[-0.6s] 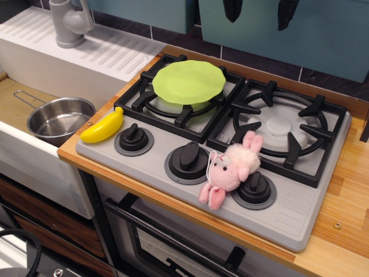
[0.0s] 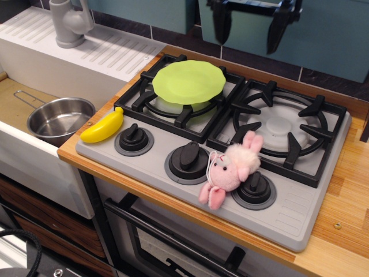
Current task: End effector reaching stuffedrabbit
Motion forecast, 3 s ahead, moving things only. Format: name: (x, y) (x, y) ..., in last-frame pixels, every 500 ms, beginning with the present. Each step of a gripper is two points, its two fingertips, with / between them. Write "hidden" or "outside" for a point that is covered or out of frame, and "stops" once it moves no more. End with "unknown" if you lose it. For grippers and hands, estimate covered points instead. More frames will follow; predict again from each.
black robot gripper: (222, 45)/(269, 54) (219, 73)/(269, 85) (208, 111)/(258, 122) (206, 148)/(256, 158) (213, 168)/(264, 179) (217, 167)/(267, 177) (220, 165)/(269, 175)

